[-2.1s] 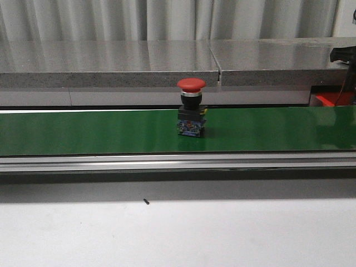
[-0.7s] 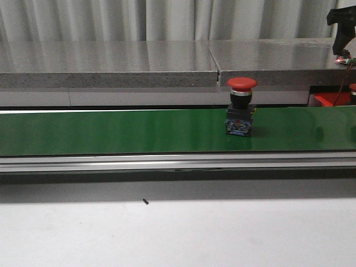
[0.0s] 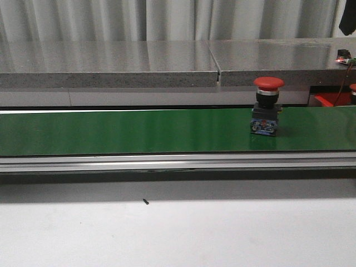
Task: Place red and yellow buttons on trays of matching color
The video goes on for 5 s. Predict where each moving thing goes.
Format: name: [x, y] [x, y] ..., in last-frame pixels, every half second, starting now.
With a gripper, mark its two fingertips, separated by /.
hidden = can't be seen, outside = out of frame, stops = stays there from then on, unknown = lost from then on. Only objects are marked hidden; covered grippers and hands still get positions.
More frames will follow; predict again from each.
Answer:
red push button: [266, 107] [284, 106] [302, 106] [315, 100] [319, 91] hidden hidden hidden hidden hidden hidden
robot's right gripper: [352, 26]/outside [343, 38]/outside [312, 86]/[344, 88] [300, 90]/[319, 90] [339, 39]/outside outside outside outside outside outside outside

